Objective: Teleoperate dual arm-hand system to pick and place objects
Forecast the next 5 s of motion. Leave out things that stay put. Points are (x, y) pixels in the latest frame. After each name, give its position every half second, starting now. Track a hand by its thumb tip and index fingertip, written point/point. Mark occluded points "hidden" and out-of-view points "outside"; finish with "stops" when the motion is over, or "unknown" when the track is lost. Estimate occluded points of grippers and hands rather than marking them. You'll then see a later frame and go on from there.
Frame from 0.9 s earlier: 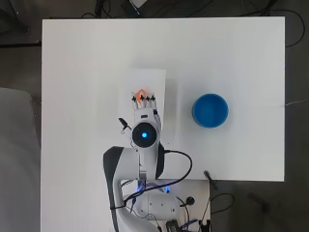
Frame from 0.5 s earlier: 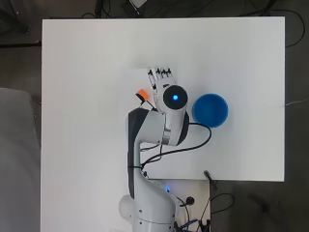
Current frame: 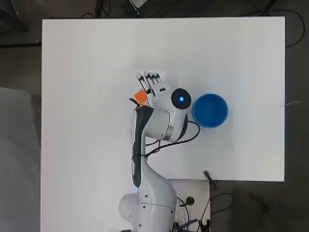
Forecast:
orange cube: (141, 97) (142, 96) (139, 101) (140, 97) (178, 97) (207, 100) (211, 102) (211, 112) hidden hidden (212, 115)
white robot hand: (130, 99)/(138, 73) (136, 99)/(150, 80) (131, 103)/(139, 92) (131, 97)/(135, 90) (168, 92)/(174, 88) (197, 93)/(205, 89) (204, 96)/(213, 90) (201, 92)/(220, 81) (195, 87)/(215, 71) (164, 98)/(178, 76) (150, 99)/(163, 73)

